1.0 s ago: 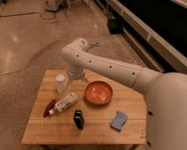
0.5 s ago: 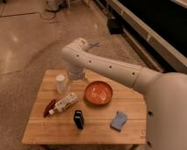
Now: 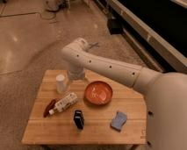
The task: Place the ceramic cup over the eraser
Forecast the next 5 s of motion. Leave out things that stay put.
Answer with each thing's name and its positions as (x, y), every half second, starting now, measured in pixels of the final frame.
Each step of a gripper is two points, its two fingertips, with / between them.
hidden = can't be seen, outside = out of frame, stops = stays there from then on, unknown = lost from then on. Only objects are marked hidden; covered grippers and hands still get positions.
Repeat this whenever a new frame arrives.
white cup: (62, 84) (62, 84) (62, 84) (62, 84) (62, 84) (63, 85) (63, 84) (64, 82) (64, 79) (71, 78) (76, 84)
robot's right gripper: (85, 84)/(65, 89) (85, 84)/(65, 89) (85, 84)/(65, 89) (82, 77)/(64, 84) (78, 73)/(62, 81) (72, 74)/(57, 83) (69, 75)/(55, 83) (66, 79)/(59, 83) (62, 76)/(61, 77) (69, 74)/(68, 74) (75, 81)/(74, 82)

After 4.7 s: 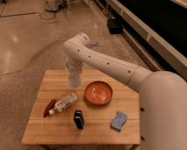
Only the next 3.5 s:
white cup: (75, 78) (77, 88) (79, 98) (79, 105) (77, 110) (78, 113) (79, 115) (78, 119)
robot's right gripper: (72, 76)/(71, 77) (76, 86)/(74, 86) (79, 94)/(77, 95) (77, 102)/(76, 103) (75, 105)/(74, 106) (76, 108)/(75, 109) (82, 106)/(70, 115) (85, 106)/(66, 119)

